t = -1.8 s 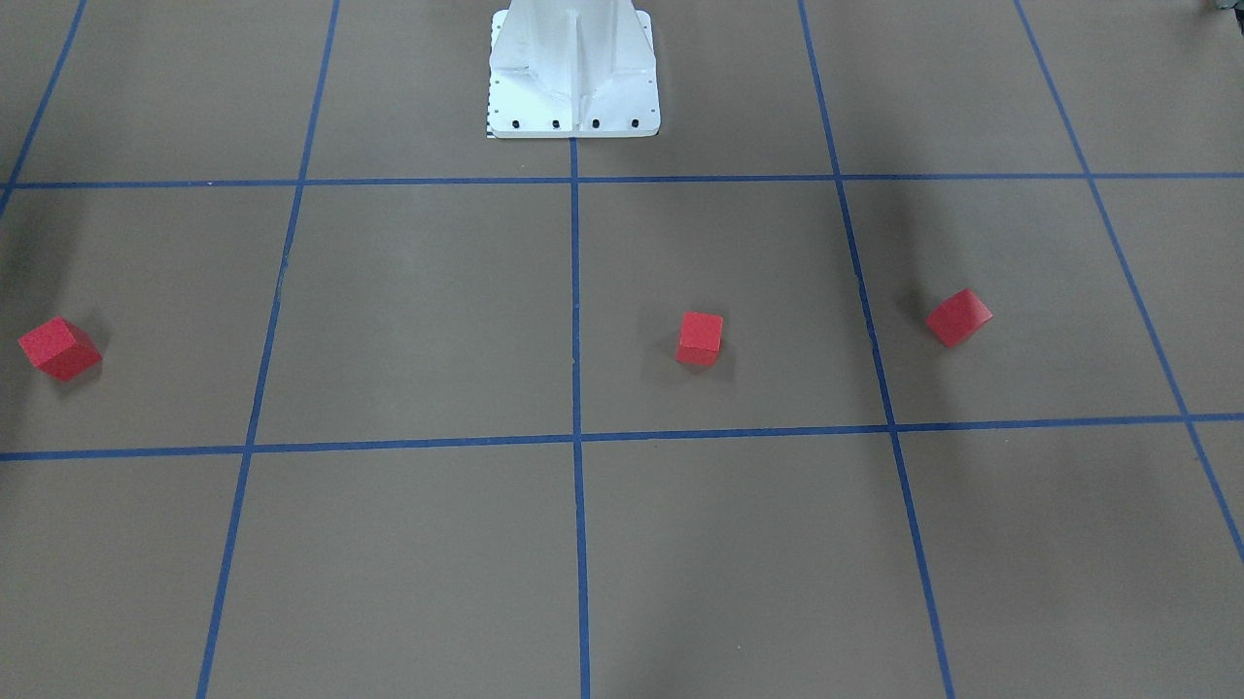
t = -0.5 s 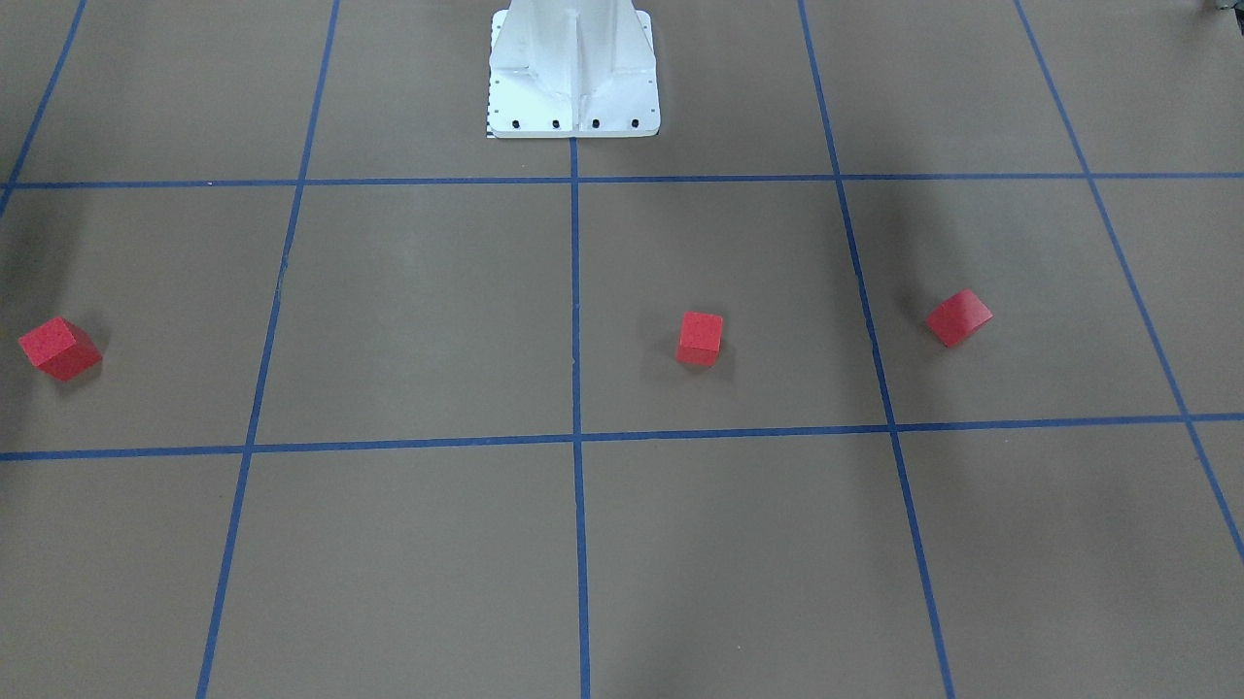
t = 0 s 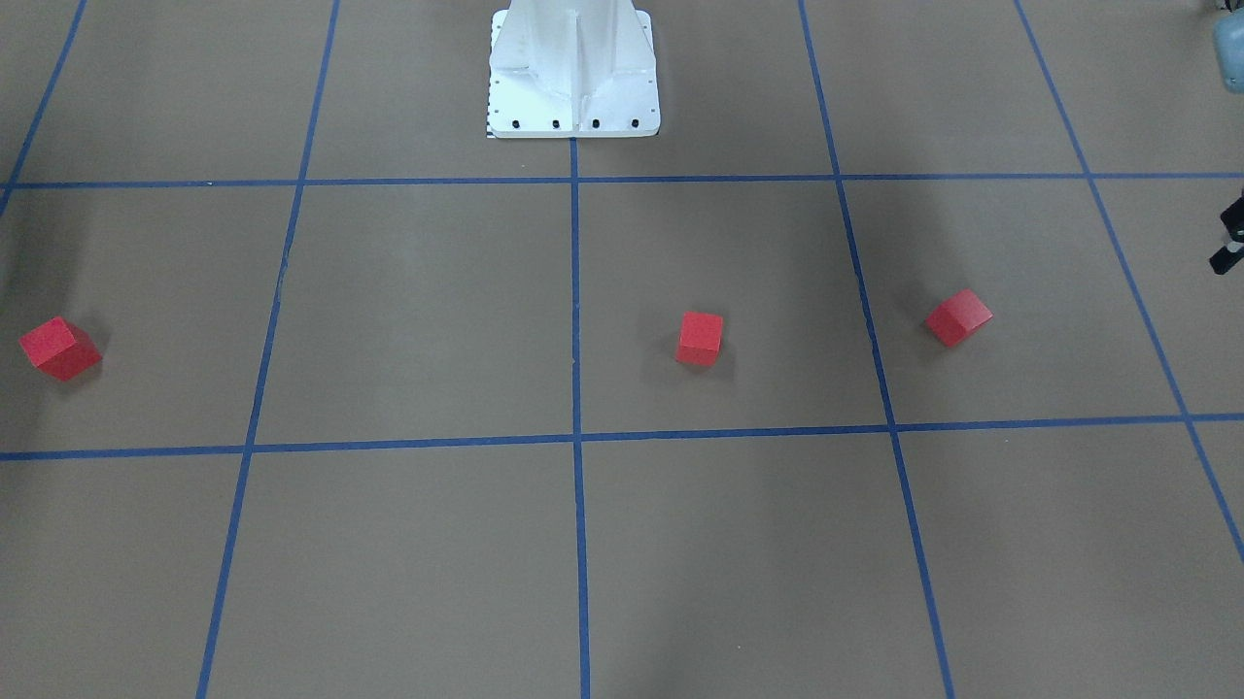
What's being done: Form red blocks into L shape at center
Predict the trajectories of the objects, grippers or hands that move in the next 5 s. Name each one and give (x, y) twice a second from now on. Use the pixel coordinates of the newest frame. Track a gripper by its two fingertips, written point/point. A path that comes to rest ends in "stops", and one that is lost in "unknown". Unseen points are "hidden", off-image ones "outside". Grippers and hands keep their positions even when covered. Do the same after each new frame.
red block: (700, 338) (700, 338) (700, 338) (700, 338) (700, 338) (699, 338) (698, 339) (698, 340) (694, 341) (633, 369) (591, 393)
robot's left gripper: outside/(1190, 268) (1040, 293)/(969, 277) (807, 285)/(734, 282) (700, 296)/(632, 293) (719, 320)/(650, 313) (737, 335)/(669, 329) (740, 343)/(673, 337) (728, 342)/(668, 339) (714, 343)/(675, 341) (656, 363)/(614, 365) (608, 396)/(566, 400)

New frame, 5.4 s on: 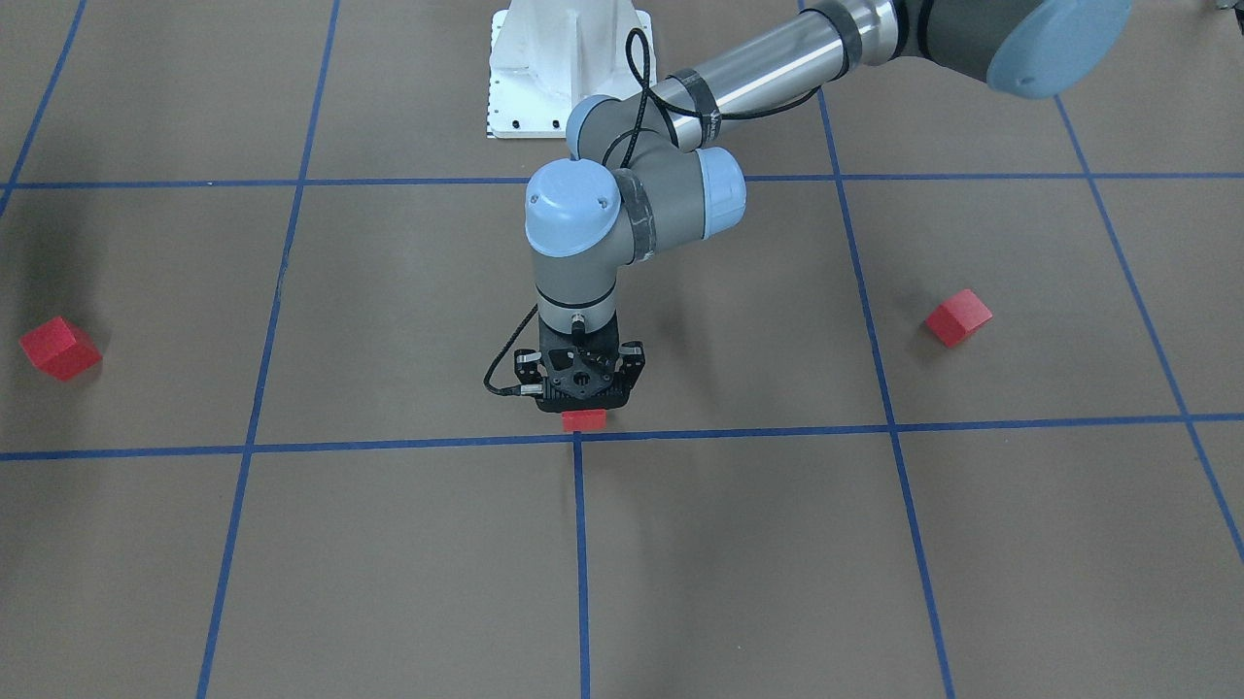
robot's left gripper: (604, 405)/(563, 408) (603, 404)/(562, 404) (597, 398)/(557, 398) (597, 397)/(556, 398) (603, 396)/(551, 396) (606, 400)/(542, 400) (622, 410)/(545, 410) (655, 410)/(578, 411) (667, 411)/(590, 412) stops
robot's right gripper: outside outside outside outside outside outside outside (34, 332)/outside (77, 327)/(2, 358) (91, 325)/(20, 359) (87, 329)/(20, 365)

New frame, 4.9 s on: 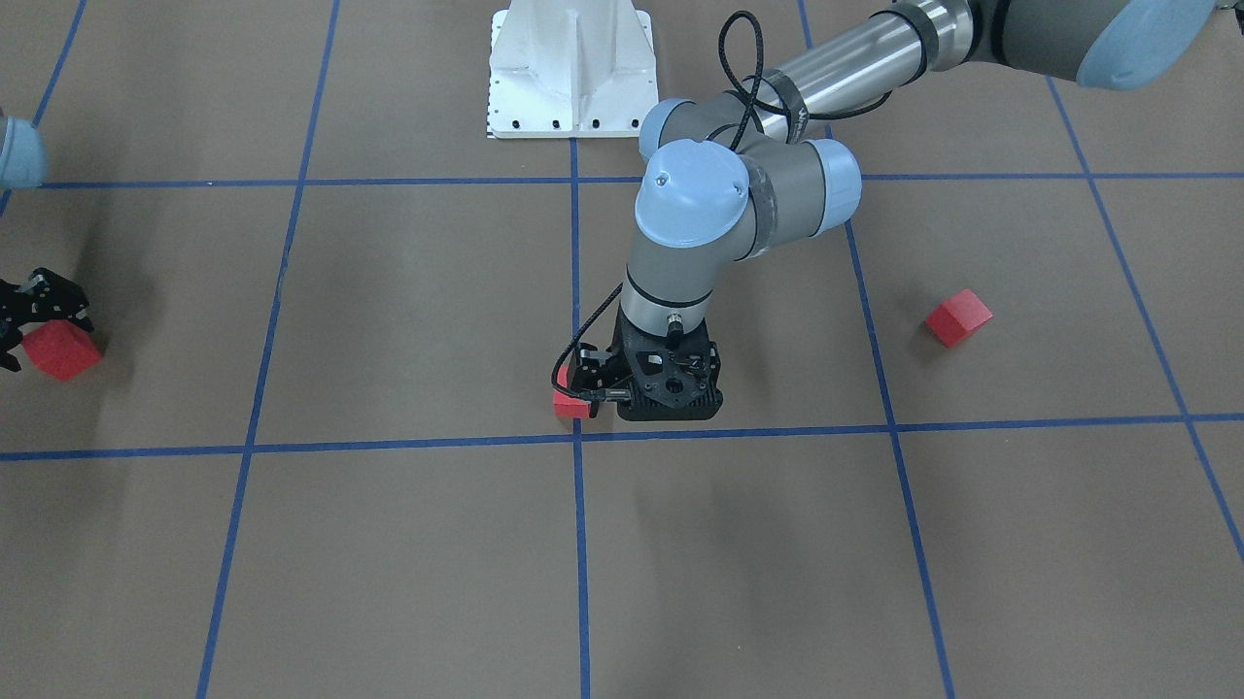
red block: (60, 349) (60, 349) (60, 349) (59, 349) (54, 352) (54, 361) (63, 382) (104, 392) (272, 362) (439, 330) (571, 262)
robot's left gripper: (672, 411)/(596, 411) (676, 412)/(600, 413) (677, 412)/(601, 413) (679, 413)/(603, 414) (680, 414)/(605, 415) (681, 414)/(605, 416) (684, 416)/(608, 417) (712, 430)/(635, 430) (810, 469)/(732, 465) (889, 482)/(811, 475) (933, 476)/(857, 470)
robot's right gripper: (88, 327)/(19, 364) (83, 332)/(30, 361) (75, 327)/(22, 356) (74, 331)/(21, 361) (69, 331)/(18, 358) (66, 333)/(24, 356) (54, 335)/(13, 360) (113, 384)/(71, 406) (312, 380)/(263, 391) (513, 283)/(466, 288) (596, 246)/(554, 248)

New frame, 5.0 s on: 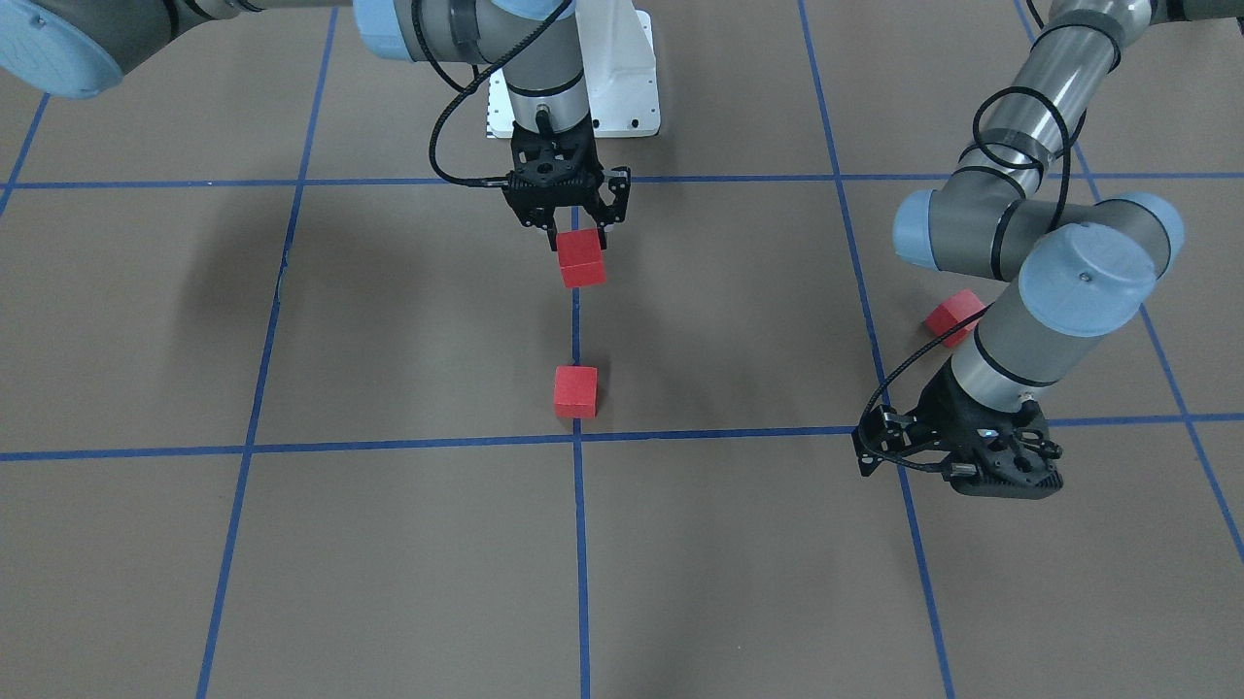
red block: (579, 258) (579, 290) (581, 313) (584, 333) (587, 352) (582, 353) (577, 356) stops
robot's right gripper: (598, 247)/(556, 249) (600, 278)/(558, 278) (602, 310)/(561, 311) (597, 331)/(555, 331) (605, 342)/(564, 342) (600, 345)/(559, 344) (595, 347)/(553, 346) stops

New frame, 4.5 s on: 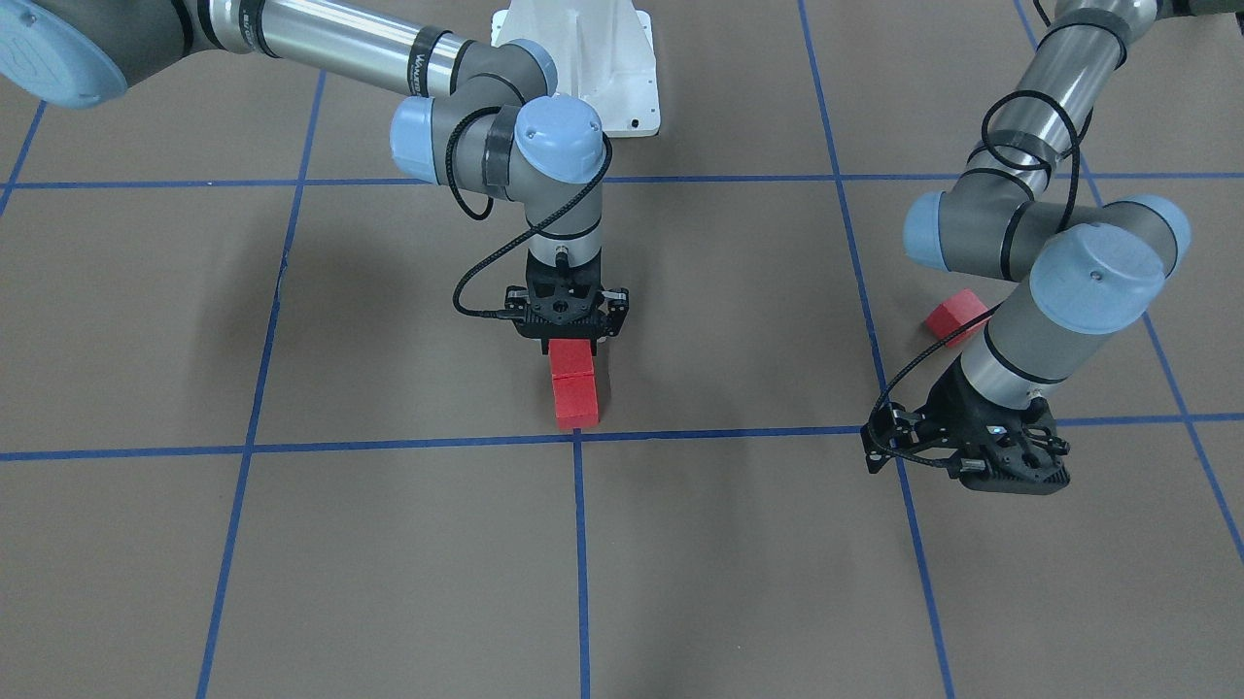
robot's left gripper: (947, 472)/(873, 466) (946, 472)/(872, 466) (946, 472)/(872, 466) (946, 472)/(872, 466) (947, 472)/(873, 466) (947, 472)/(873, 466) (947, 472)/(873, 466) (949, 472)/(875, 466) (986, 424)/(913, 415) (1047, 341)/(976, 328) (1090, 301)/(1025, 308)
robot's right gripper: (589, 352)/(547, 351) (588, 352)/(547, 352) (589, 352)/(547, 352) (587, 355)/(545, 354) (588, 354)/(546, 354) (590, 354)/(547, 353) (599, 351)/(539, 351) (606, 354)/(536, 356) (584, 361)/(509, 362) (523, 387)/(444, 384) (460, 415)/(377, 416)

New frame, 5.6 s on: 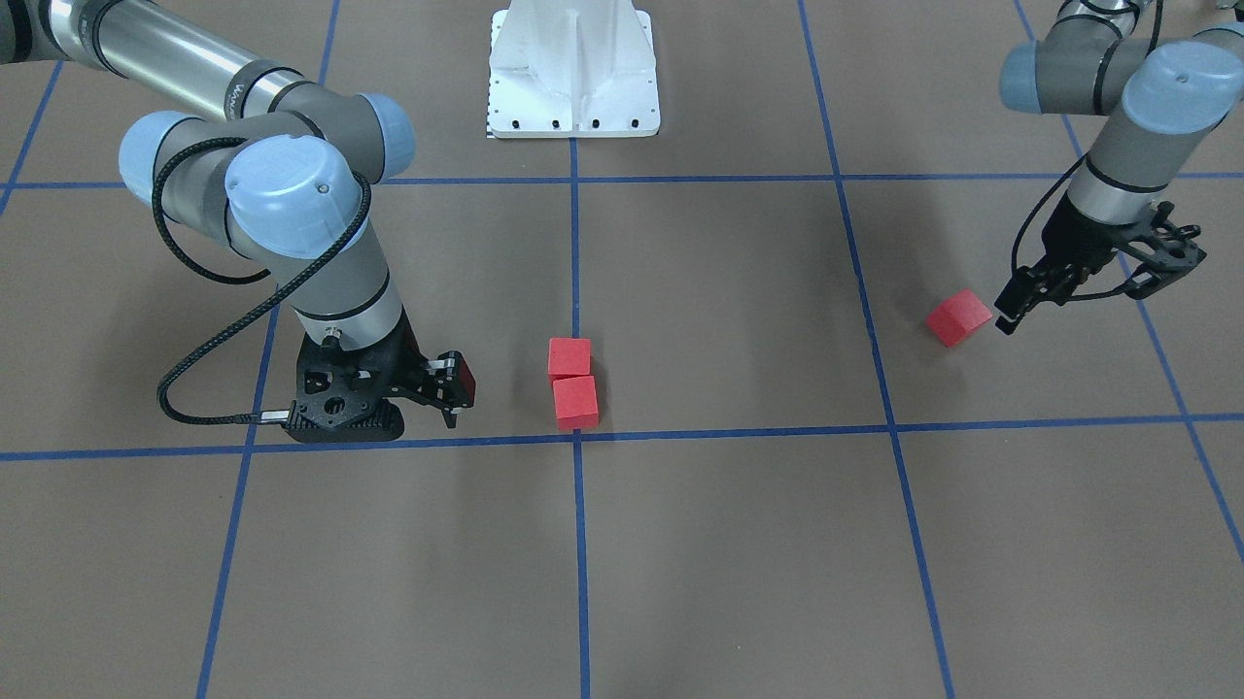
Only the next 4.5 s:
red block: (958, 317) (958, 317) (958, 317) (958, 317) (958, 317) (957, 318) (953, 305) (888, 335) (801, 381) (714, 427)
robot's left gripper: (1049, 305)/(1000, 331) (1014, 310)/(968, 339) (1000, 311)/(953, 339) (989, 319)/(942, 347) (992, 320)/(946, 348) (990, 320)/(950, 345) (985, 311)/(957, 327) (921, 325)/(890, 345) (786, 401)/(765, 437) (727, 425)/(719, 466)

